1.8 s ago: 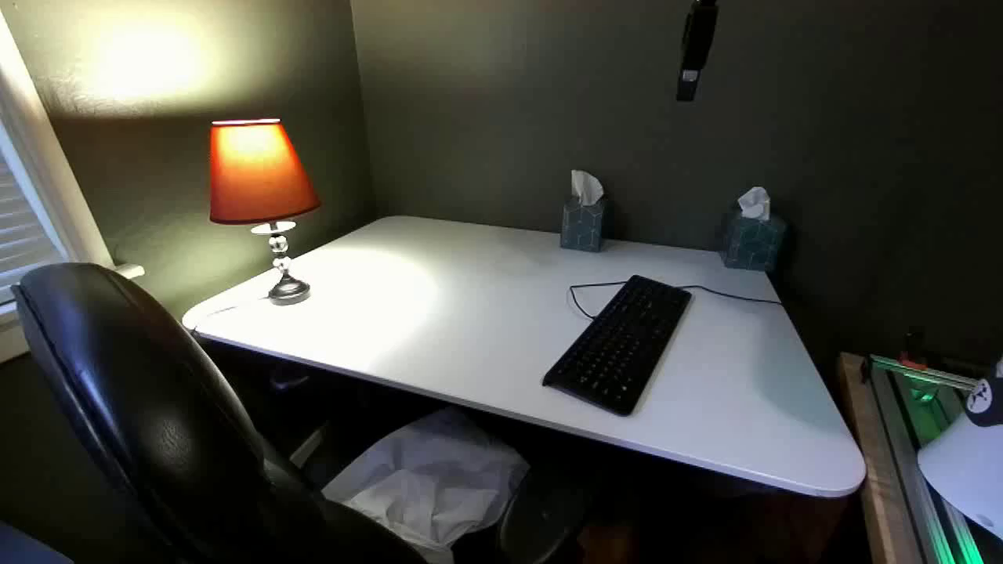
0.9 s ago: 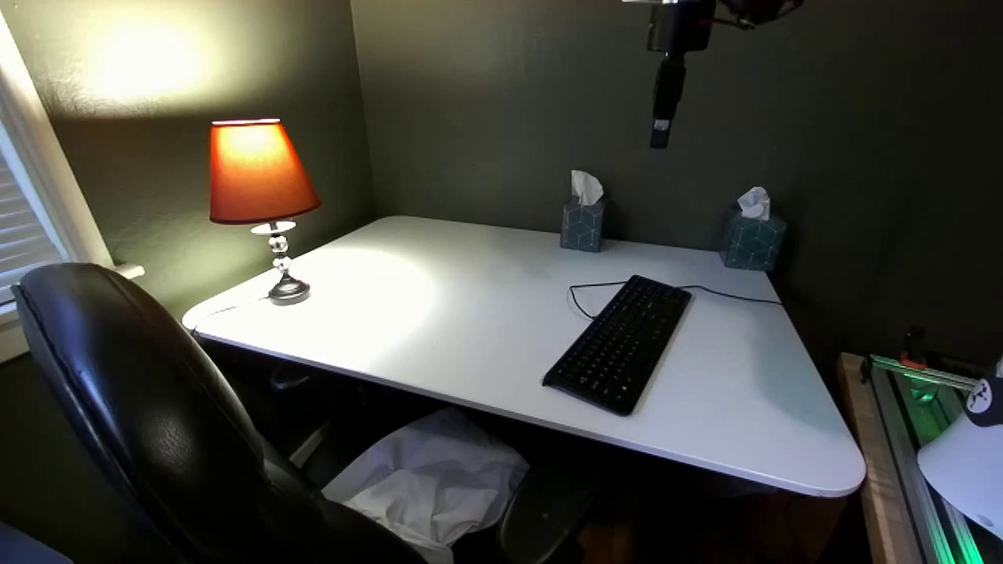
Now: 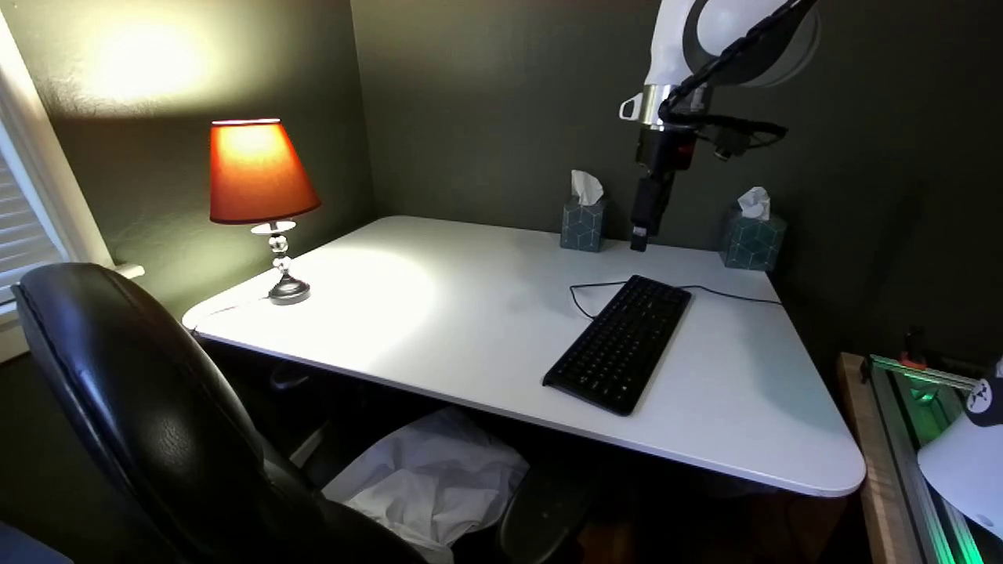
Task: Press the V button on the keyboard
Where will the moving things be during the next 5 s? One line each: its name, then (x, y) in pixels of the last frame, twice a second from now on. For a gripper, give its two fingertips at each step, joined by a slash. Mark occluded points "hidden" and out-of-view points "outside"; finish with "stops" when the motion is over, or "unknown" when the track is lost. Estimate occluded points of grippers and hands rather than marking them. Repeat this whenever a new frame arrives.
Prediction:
gripper: (649, 236)/(638, 251) (649, 242)/(638, 258) (667, 266)/(662, 282) (663, 296)/(659, 310) (653, 323)/(652, 327) (646, 336)/(646, 336) (648, 344)/(648, 344) (647, 349)/(647, 349) (643, 355)/(643, 355) stops

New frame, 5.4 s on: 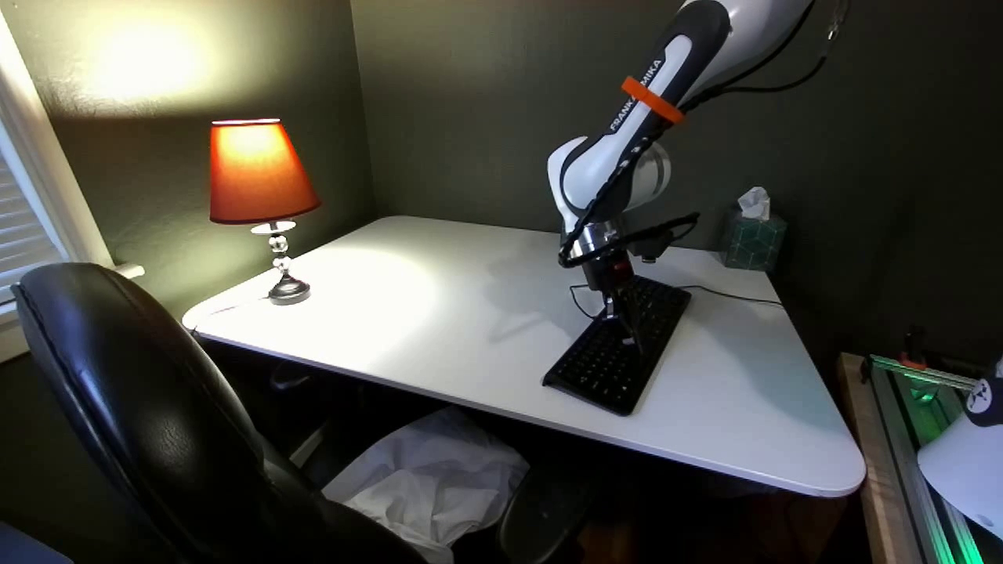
gripper: (636, 355)/(636, 355) (632, 356)/(632, 357) (632, 356)/(632, 356) (631, 357)/(631, 357) (630, 359)/(630, 359) (630, 359)/(630, 359) (629, 359)/(629, 359) (629, 358)/(629, 358) (628, 358)/(628, 358) (626, 354)/(626, 355) (623, 340)/(618, 349)

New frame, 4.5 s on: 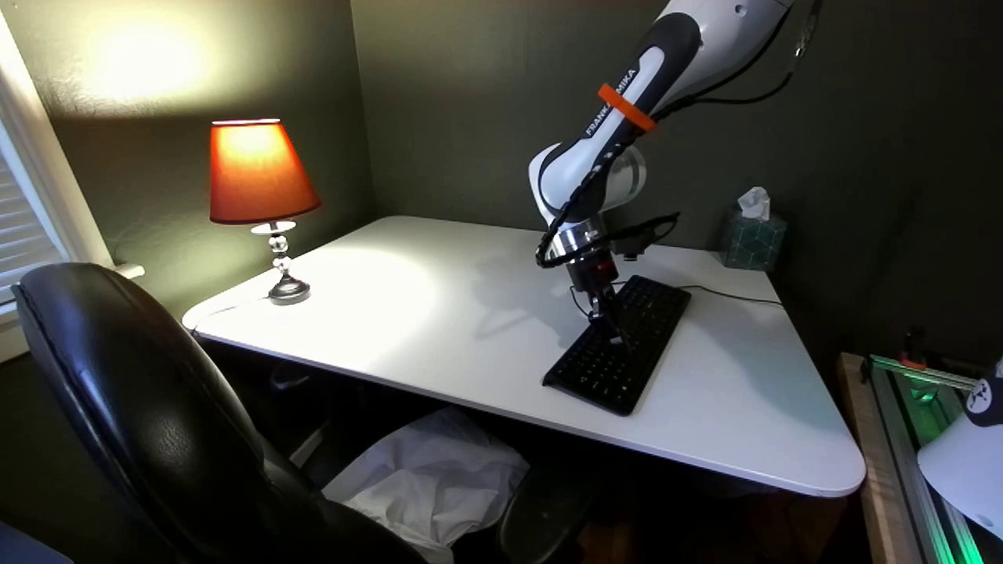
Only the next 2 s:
gripper: (626, 354)/(626, 354) (623, 338)/(618, 348) (627, 319)/(616, 338) (631, 307)/(618, 326) (638, 285)/(624, 305)

